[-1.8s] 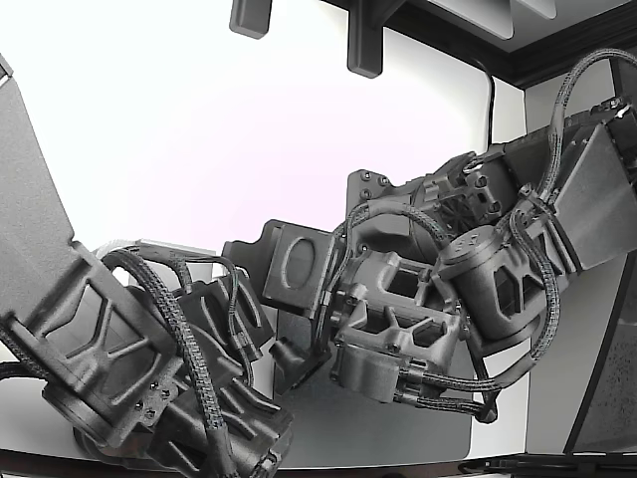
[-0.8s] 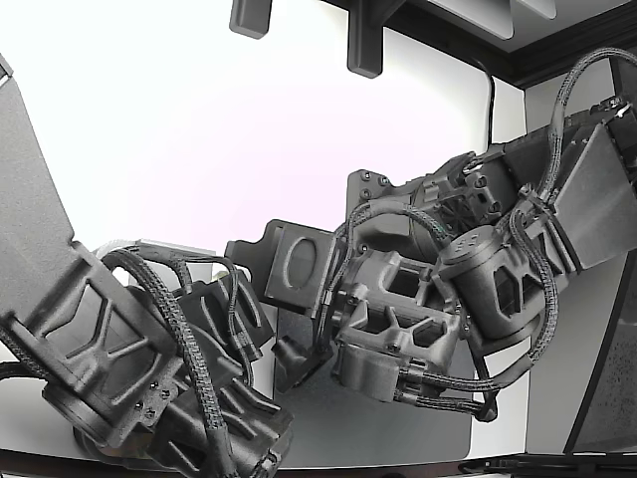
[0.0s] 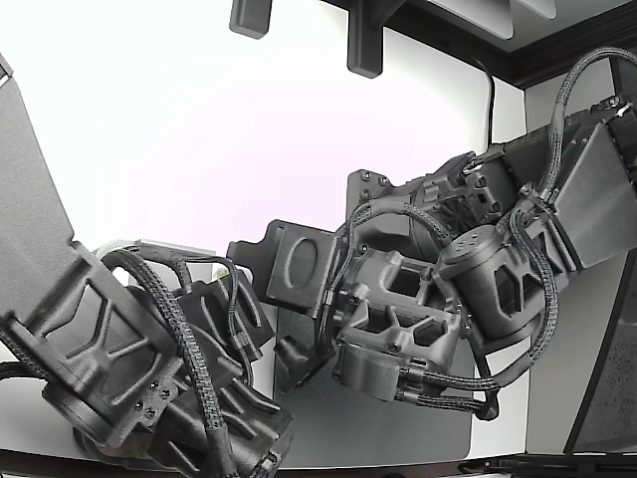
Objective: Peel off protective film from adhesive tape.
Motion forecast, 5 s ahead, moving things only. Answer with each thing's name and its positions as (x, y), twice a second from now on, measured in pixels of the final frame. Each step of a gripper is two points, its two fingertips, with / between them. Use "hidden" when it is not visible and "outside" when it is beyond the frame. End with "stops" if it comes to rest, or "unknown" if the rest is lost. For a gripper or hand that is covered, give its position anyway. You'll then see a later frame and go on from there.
small translucent protective film: (222, 274) (222, 275) (222, 275) (223, 276) (223, 276) (223, 276) (225, 274) (231, 271) (237, 267) (273, 244) (308, 218)
right gripper: (229, 250)/(233, 257) (228, 251)/(232, 258) (226, 253)/(230, 260) (225, 255)/(229, 262) (223, 256)/(227, 263) (222, 256)/(226, 263) (224, 255)/(228, 262) (229, 254)/(233, 261) (234, 253)/(238, 260) (265, 217)/(272, 233) (304, 166)/(302, 205)

